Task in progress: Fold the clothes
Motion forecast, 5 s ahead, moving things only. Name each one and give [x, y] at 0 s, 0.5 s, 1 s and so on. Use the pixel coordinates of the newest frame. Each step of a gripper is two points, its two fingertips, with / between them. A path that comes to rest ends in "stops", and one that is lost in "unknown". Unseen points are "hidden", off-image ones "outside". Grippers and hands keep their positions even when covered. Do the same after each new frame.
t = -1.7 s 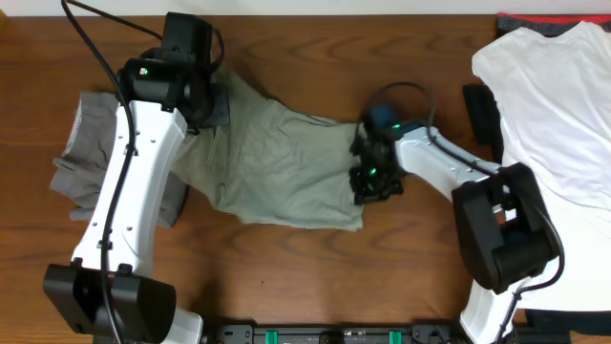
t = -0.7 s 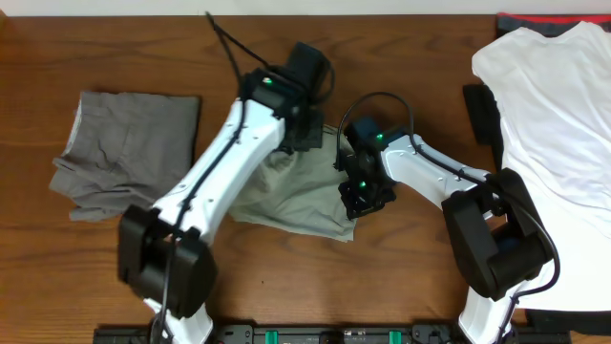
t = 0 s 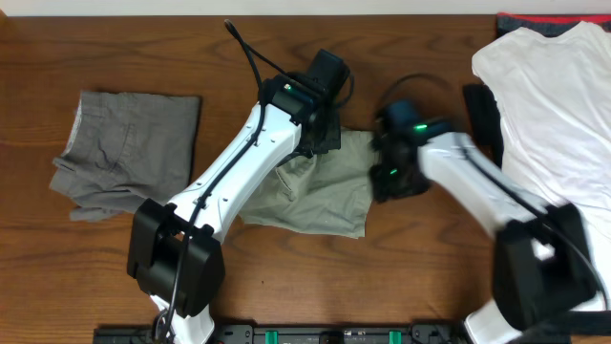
khaki shorts: [305, 178] [316, 178] [321, 177] [318, 176] [317, 175] [317, 175] [316, 172] [319, 164] [339, 140] [340, 140] [350, 141]
robot's left gripper: [321, 142]/[324, 142] [335, 149]/[354, 148] [323, 148]/[352, 147] [297, 162]/[298, 162] [277, 194]/[279, 194] [254, 180]/[266, 181] [243, 175]/[256, 176] [241, 182]/[254, 182] [243, 176]/[259, 177] [243, 171]/[265, 171] [241, 174]/[265, 174]
robot's right gripper: [374, 196]/[395, 192] [400, 173]/[425, 174] [395, 171]/[418, 171] [368, 196]/[374, 196] [387, 206]/[390, 207] [381, 152]/[381, 152] [347, 218]/[353, 217] [359, 206]/[360, 207] [393, 123]/[397, 124] [352, 154]/[355, 153] [344, 203]/[344, 203]

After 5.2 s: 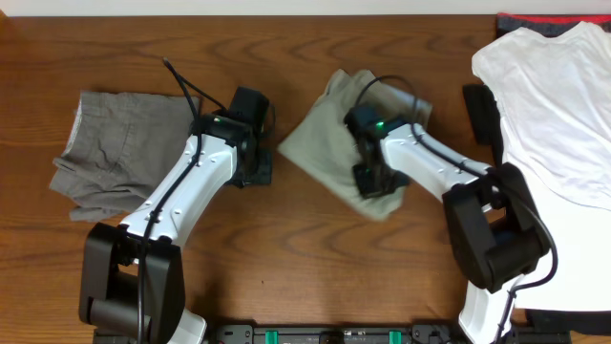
khaki shorts: [357, 141] [383, 130] [376, 127] [376, 127] [378, 142] [379, 145] [379, 145] [381, 145] [382, 145] stops
robot's left gripper: [242, 172]/[265, 173] [265, 153]/[290, 153] [280, 145]/[306, 143] [280, 146]/[306, 144] [270, 149]/[298, 145] [273, 145]/[303, 141] [294, 145]/[322, 141] [305, 146]/[330, 141] [326, 150]/[349, 144] [339, 150]/[362, 143] [348, 150]/[354, 148]
robot's right gripper: [381, 191]/[381, 191] [432, 170]/[437, 169] [354, 145]/[358, 144] [347, 161]/[349, 161] [371, 201]/[373, 200] [370, 162]/[385, 159] [363, 158]/[366, 158] [363, 170]/[365, 170] stops

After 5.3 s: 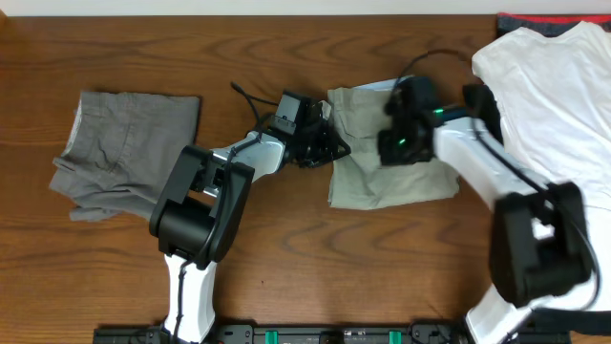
khaki shorts: [389, 146] [389, 146] [390, 146] [387, 148] [358, 152] [260, 124] [162, 95] [103, 76] [115, 94] [127, 134] [126, 148]
gray shorts: [129, 155] [129, 155] [129, 155] [129, 155] [129, 155] [129, 155] [129, 155] [129, 155] [129, 155] [127, 164] [126, 170]
robot's left gripper: [347, 152]/[353, 150] [345, 153]/[360, 148] [352, 150]/[373, 144] [360, 150]/[362, 150] [348, 146]/[349, 146] [309, 108]/[310, 108] [170, 72]/[171, 72] [78, 49]/[79, 49] [108, 83]/[108, 82] [108, 149]/[108, 148] [87, 186]/[98, 154]
robot's right gripper: [384, 154]/[386, 154] [400, 160]/[401, 160] [400, 160]/[401, 160] [401, 160]/[401, 160] [426, 132]/[427, 132] [435, 127]/[435, 127] [435, 132]/[435, 132] [433, 135]/[433, 135] stops

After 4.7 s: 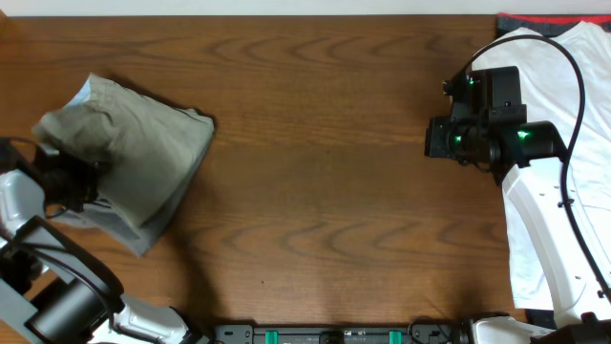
khaki shorts: [127, 147] [125, 149] [125, 149] [124, 149] [126, 142] [126, 142] [125, 138] [122, 133] stops
gray shorts: [126, 170] [126, 170] [126, 170] [126, 169] [129, 162] [129, 162] [129, 160] stops
robot's left gripper: [102, 176]/[106, 163] [70, 155]/[71, 153] [102, 176]/[103, 175] [113, 181]/[113, 179] [116, 160]/[126, 148] [180, 134]/[181, 134] [180, 132]/[181, 132] [168, 126]/[177, 122] [104, 100]/[145, 89] [96, 199]/[161, 184] [96, 201]/[161, 186]
robot's right gripper: [429, 134]/[429, 134] [428, 133]/[429, 133] [427, 133]/[428, 133] [427, 133]/[428, 133] [425, 132]/[427, 132] [423, 131]/[425, 131] [423, 129]/[424, 129] [423, 130]/[425, 130] [421, 101]/[444, 100] [445, 135]/[504, 121] [449, 143]/[509, 129]

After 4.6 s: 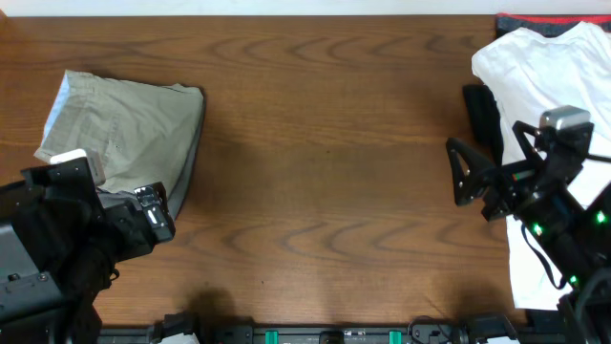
robot's left gripper: [96, 201]/[161, 186] [96, 201]/[161, 186] [96, 201]/[162, 186] [97, 201]/[162, 186] [97, 201]/[162, 186] [97, 201]/[162, 186] [97, 201]/[162, 186] [111, 151]/[180, 150] [162, 177]/[218, 182] [177, 196]/[228, 202] [181, 194]/[230, 200]
robot's right gripper: [448, 139]/[509, 125] [448, 147]/[507, 133] [461, 153]/[524, 144] [443, 199]/[496, 193] [430, 195]/[479, 189] stops

